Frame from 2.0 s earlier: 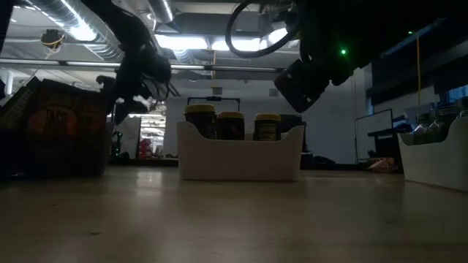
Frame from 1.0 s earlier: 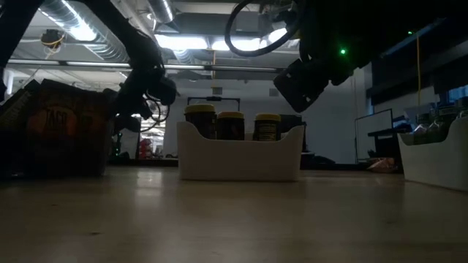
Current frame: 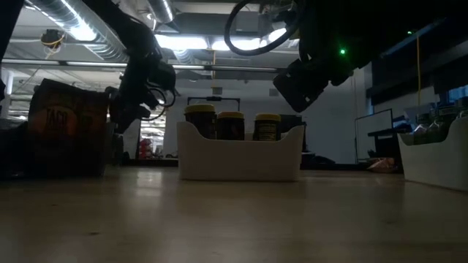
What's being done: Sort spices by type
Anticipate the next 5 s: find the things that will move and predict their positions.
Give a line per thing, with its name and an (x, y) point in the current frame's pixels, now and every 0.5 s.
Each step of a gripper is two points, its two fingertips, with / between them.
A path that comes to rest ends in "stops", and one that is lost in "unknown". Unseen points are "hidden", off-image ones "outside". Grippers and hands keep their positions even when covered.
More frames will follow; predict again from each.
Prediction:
robot's left gripper: (113, 125)/(119, 133) (114, 127)/(121, 134) (112, 132)/(118, 138) (111, 131)/(116, 135) (112, 128)/(119, 134) (116, 116)/(123, 122) (117, 119)/(125, 126) (115, 126)/(121, 133) (109, 131)/(115, 138) (111, 130)/(116, 137) (113, 126)/(120, 133)

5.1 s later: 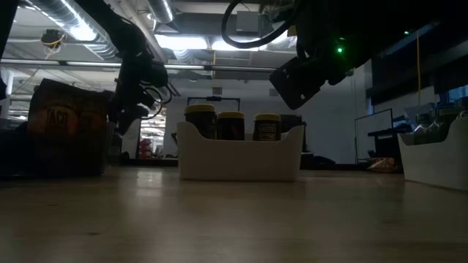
glass spice jar with green label: (114, 146) (114, 146) (115, 145) (130, 111) (129, 62) (115, 22) (130, 77) (176, 105) (207, 99) (216, 110) (213, 110)
robot's left gripper: (113, 127)/(121, 134) (111, 136)/(119, 142) (114, 140)/(119, 143) (131, 115)/(135, 118) (137, 64)/(138, 59) (121, 8)/outside (146, 72)/(126, 52) (186, 104)/(171, 91) (214, 87)/(202, 69) (229, 94)/(221, 78) (236, 96)/(229, 81)
robot's right gripper: (286, 88)/(294, 82) (286, 88)/(294, 82) (285, 88)/(294, 82) (285, 94)/(294, 89) (282, 73)/(289, 65) (307, 21)/(312, 19) (321, 48)/(324, 49) (276, 116)/(275, 118) (256, 116)/(256, 116) (257, 129)/(258, 129) (254, 147)/(254, 147)

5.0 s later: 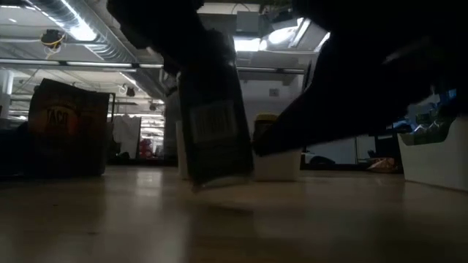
glass spice jar with green label: (213, 110) (213, 119) (208, 127) (207, 128) (207, 128) (209, 130) (209, 130) (209, 130) (209, 130) (208, 131) (229, 104)
robot's left gripper: (236, 96)/(229, 81) (236, 104)/(230, 90) (235, 109)/(231, 95) (234, 111)/(230, 95) (236, 109)/(231, 93) (236, 114)/(229, 90) (201, 43)/(178, 9) (141, 44)/(94, 8) (131, 51)/(75, 10) (133, 47)/(76, 4) (133, 47)/(75, 5)
robot's right gripper: (254, 147)/(254, 147) (255, 161)/(256, 160) (256, 162)/(256, 161) (256, 162)/(256, 161) (258, 166)/(260, 162) (259, 168)/(260, 164) (266, 90)/(270, 103) (216, 16)/(241, 68) (186, 57)/(210, 95) (190, 79)/(210, 101) (195, 85)/(211, 97)

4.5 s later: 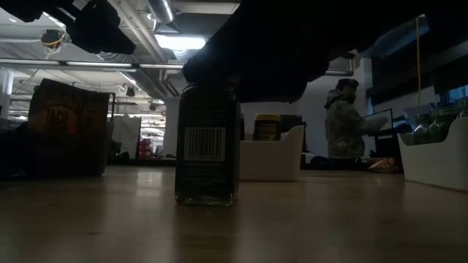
glass spice jar with green label: (208, 131) (229, 104) (273, 84) (354, 74) (434, 64) (458, 75) (462, 94) (450, 124) (449, 130) (448, 133) (448, 134)
robot's left gripper: (133, 47)/(76, 4) (133, 47)/(75, 5) (132, 49)/(75, 7) (132, 48)/(75, 6) (132, 48)/(75, 6) (135, 49)/(84, 9) (144, 32)/outside (149, 20)/outside stops
robot's right gripper: (190, 79)/(210, 101) (195, 85)/(211, 97) (256, 32)/(267, 46) (346, 16)/(354, 28) (415, 31)/(420, 41) outside outside outside outside outside outside

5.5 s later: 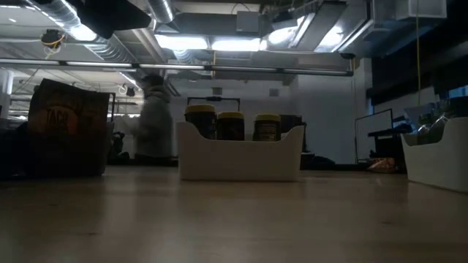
robot's left gripper: (148, 19)/outside (153, 29)/outside (173, 68)/(165, 44) (178, 71)/(171, 54) stops
robot's right gripper: outside (374, 58)/(388, 67) (350, 96)/(370, 90) (350, 110)/(371, 103) (352, 133)/(374, 127) (358, 155)/(379, 146) (362, 161)/(381, 150) (360, 164)/(380, 154) (362, 170)/(382, 160) (358, 170)/(379, 165) (338, 168)/(356, 171)

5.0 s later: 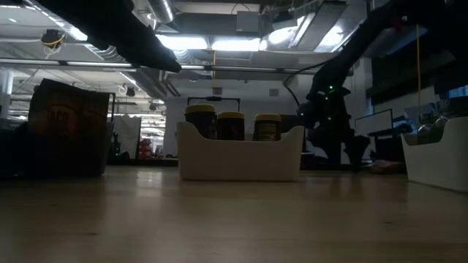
orange seasoning packet: (383, 167) (383, 167) (380, 168) (362, 169) (345, 169) (344, 169) (345, 169) (346, 169) (345, 168) (345, 166) (323, 139)
robot's right gripper: (338, 168)/(356, 171) (347, 160)/(363, 156) (364, 174)/(384, 167) (348, 173)/(359, 168) (345, 174)/(343, 165) (325, 146)/(333, 140) (317, 154)/(335, 153) (324, 168)/(341, 165) (321, 174)/(337, 171) (325, 174)/(327, 173) (302, 141)/(302, 141)

